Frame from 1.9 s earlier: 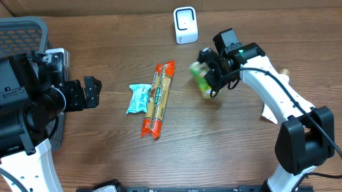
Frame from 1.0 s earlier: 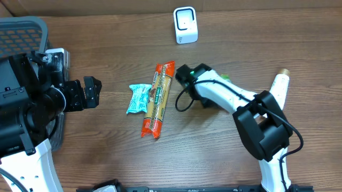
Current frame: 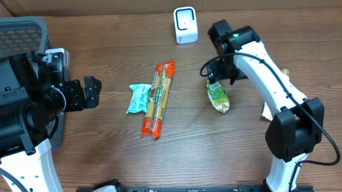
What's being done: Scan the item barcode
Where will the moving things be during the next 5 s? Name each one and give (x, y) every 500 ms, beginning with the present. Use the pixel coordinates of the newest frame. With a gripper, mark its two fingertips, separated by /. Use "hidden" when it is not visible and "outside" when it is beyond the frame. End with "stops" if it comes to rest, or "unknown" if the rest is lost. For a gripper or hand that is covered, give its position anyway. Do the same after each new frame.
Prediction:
green snack pouch: (218, 95) (218, 95) (218, 95) (218, 95) (217, 95) (217, 96) (217, 97) (216, 98) (216, 98) (211, 96) (208, 82)
robot's right gripper: (215, 83)/(241, 78) (212, 95)/(236, 91) (224, 93)/(243, 95) (218, 105)/(229, 106) (221, 103)/(221, 103) (223, 100)/(223, 100) (210, 109)/(230, 102) (213, 102)/(237, 96) (213, 110)/(226, 107) (213, 111)/(215, 110) (202, 78)/(204, 78)

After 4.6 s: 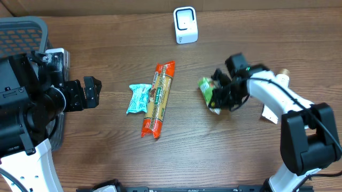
green snack pouch: (209, 95) (208, 78) (207, 61) (206, 34) (202, 6) (201, 6) (197, 12) (198, 12) (205, 22) (230, 50) (255, 78)
robot's right gripper: (210, 104)/(212, 104) (202, 74)/(203, 74) (202, 69)/(203, 69) (212, 59)/(214, 59) (214, 22)/(216, 21) (208, 10)/(209, 8) (208, 17)/(209, 15) (208, 14)/(209, 13) (211, 26)/(213, 25) (240, 52)/(242, 52) (252, 89)/(254, 90)

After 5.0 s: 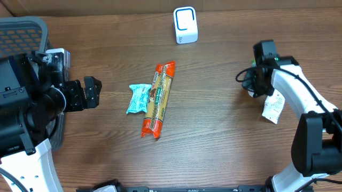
green snack pouch: (255, 78) (256, 82) (257, 85) stops
orange spaghetti pack: (158, 100) (158, 100) (158, 100) (158, 100) (158, 100) (158, 100) (157, 101) (174, 108) (192, 105) (212, 100) (224, 96)
robot's right gripper: (252, 89)/(254, 90) (250, 98)/(266, 105) (229, 70)/(251, 78) (185, 80)/(205, 83) (164, 89)/(184, 92) (151, 102)/(167, 102) (159, 104)/(161, 104) (176, 111)/(177, 111) (202, 108)/(203, 108) (208, 104)/(210, 103) (232, 96)/(234, 96)

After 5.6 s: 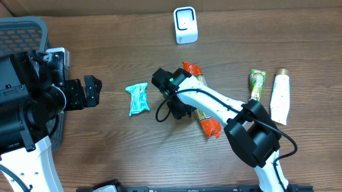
orange spaghetti pack: (202, 99) (202, 99) (202, 99) (201, 100) (199, 100) (197, 100) (197, 100) (197, 100) (196, 102) (197, 105) (210, 77)
robot's right gripper: (183, 113)/(192, 108) (202, 80)/(213, 78) (200, 108)/(216, 104) (204, 109)/(207, 108) (209, 103)/(211, 103) (185, 114)/(201, 107) (199, 91)/(216, 87) (194, 97)/(208, 93) (196, 97)/(201, 95) (197, 106)/(198, 106) (211, 67)/(212, 67)

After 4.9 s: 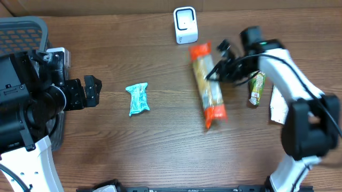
orange spaghetti pack: (208, 85) (220, 46) (223, 45) (219, 35) (210, 20) (202, 4) (190, 9) (183, 10) (182, 17) (190, 33) (211, 61)
robot's right gripper: (208, 77)/(209, 77) (224, 39)/(225, 39) (228, 37)/(228, 37) (220, 41)/(220, 41) (209, 28)/(210, 27) outside (188, 10)/(189, 10) (181, 13)/(181, 12) (178, 16)/(178, 15) (188, 21)/(189, 20) (235, 59)/(236, 59)

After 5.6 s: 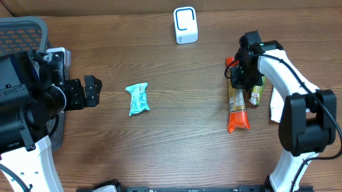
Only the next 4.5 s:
green snack pouch: (257, 87) (270, 89) (273, 88) hidden (273, 88) stops
orange spaghetti pack: (236, 94) (255, 94) stops
teal packet: (138, 99) (138, 99) (138, 99) (138, 99) (138, 99) (141, 101) (158, 104) (188, 99) stops
robot's right gripper: (237, 87)/(238, 87) (257, 89)/(259, 89) (243, 63)/(264, 68) (164, 76)/(184, 74) (139, 99)/(152, 94) (144, 108)/(148, 107) (173, 107)/(173, 107) (200, 94)/(203, 92) (187, 78)/(187, 78) (184, 87)/(184, 87)

